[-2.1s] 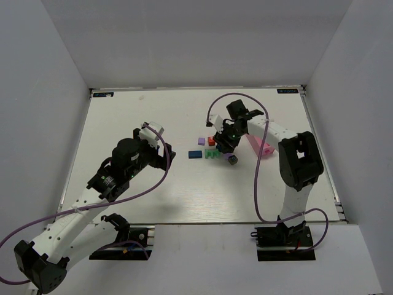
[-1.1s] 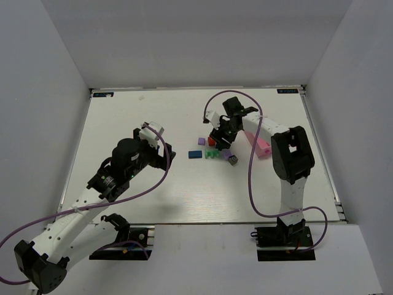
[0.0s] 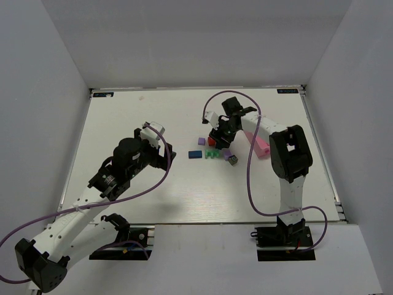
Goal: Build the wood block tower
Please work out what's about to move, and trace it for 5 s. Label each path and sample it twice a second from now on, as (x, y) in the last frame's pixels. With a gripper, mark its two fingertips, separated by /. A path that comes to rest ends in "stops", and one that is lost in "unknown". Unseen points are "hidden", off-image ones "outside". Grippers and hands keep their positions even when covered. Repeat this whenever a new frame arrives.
right gripper: (212, 139)/(223, 149) (215, 142)/(222, 147) (215, 133)/(222, 138) (203, 143)/(211, 146) (196, 149)/(204, 152) (195, 149)/(203, 152) (195, 149)/(203, 152) (195, 149)/(203, 152) (195, 149)/(203, 152) (194, 149)/(203, 153) (191, 151)/(204, 156)

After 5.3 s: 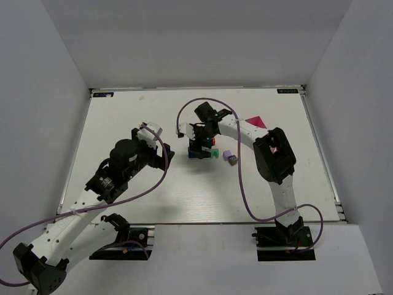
red cube: (211, 141) (211, 141) (211, 141) (211, 141) (211, 141) (211, 141) (211, 141) (212, 141) (212, 141) (212, 131) (212, 136)
left gripper: (174, 153)/(170, 145) (174, 153)/(169, 145) (168, 153)/(166, 145) stops
right gripper: (190, 152)/(204, 157) (196, 141)/(210, 147) (208, 135)/(218, 139) (211, 136)/(220, 141) (207, 138)/(217, 140) (206, 139)/(216, 139) (206, 140)/(216, 139) (207, 140)/(216, 138) (208, 141)/(216, 138) (209, 131)/(217, 132) (208, 134)/(216, 137)

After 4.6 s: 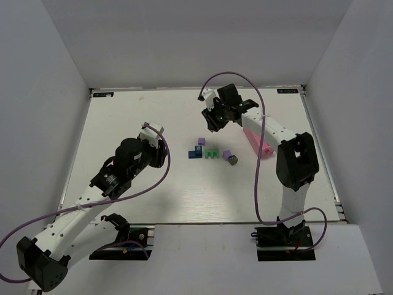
red cube: (212, 128) (211, 138) (212, 144) (209, 148) stops
right gripper: (209, 128)/(217, 130) (208, 136)/(216, 139) (208, 144)/(216, 145) (205, 148)/(214, 149) (204, 149)/(213, 151) (204, 149)/(213, 151) (204, 149)/(213, 151) (204, 149)/(213, 151) (204, 149)/(213, 151) (204, 149)/(213, 152) (200, 151)/(215, 156)

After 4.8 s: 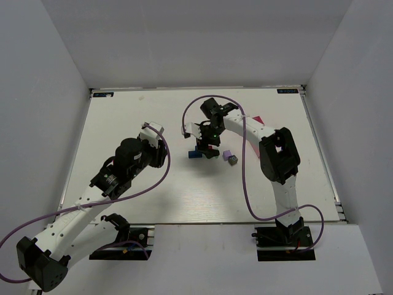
purple cube: hidden hidden hidden (201, 141) (201, 141) (201, 141) (201, 141) (200, 141) (199, 141) (199, 134) (196, 129)
left gripper: (166, 154)/(165, 145) (166, 154)/(165, 145) (171, 153)/(166, 148) (182, 145)/(173, 143) (203, 138)/(189, 135) (210, 138)/(194, 135) (209, 139)/(193, 136) (206, 140)/(194, 138) (204, 140)/(194, 138) (203, 133)/(194, 132) (200, 128)/(192, 126)
right gripper: (200, 151)/(214, 156) (201, 151)/(216, 156) (218, 139)/(229, 145) (233, 132)/(241, 139) (237, 132)/(247, 141) (238, 133)/(249, 142) stops

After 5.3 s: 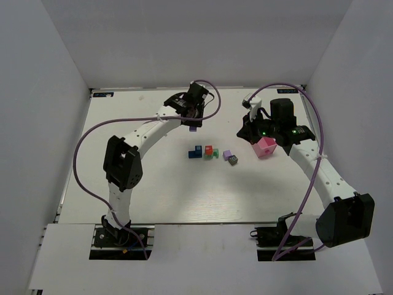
purple cube: (193, 128) (191, 139) (191, 141) hidden hidden hidden hidden hidden hidden hidden hidden
left gripper: (197, 127)/(189, 125) (196, 138)/(187, 136) (196, 142)/(188, 138) (200, 145)/(193, 141) (202, 148)/(194, 145) stops

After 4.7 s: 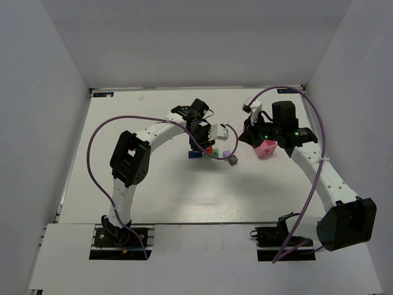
left gripper: (202, 151)/(194, 147) (202, 151)/(194, 147) (202, 150)/(194, 147) (202, 150)/(194, 147) (202, 150)/(194, 147) (203, 152)/(193, 148) (204, 155)/(192, 150) (203, 154)/(191, 149) (196, 148)/(188, 141) (183, 147)/(177, 141) (172, 148)/(167, 143)
right gripper: (238, 138)/(251, 147) (238, 138)/(251, 147) (238, 138)/(251, 147) (238, 138)/(251, 147) (238, 138)/(251, 147) (238, 138)/(251, 147) (238, 138)/(251, 147) (237, 140)/(251, 148) (236, 146)/(248, 151) (230, 148)/(240, 153) (224, 148)/(233, 154)

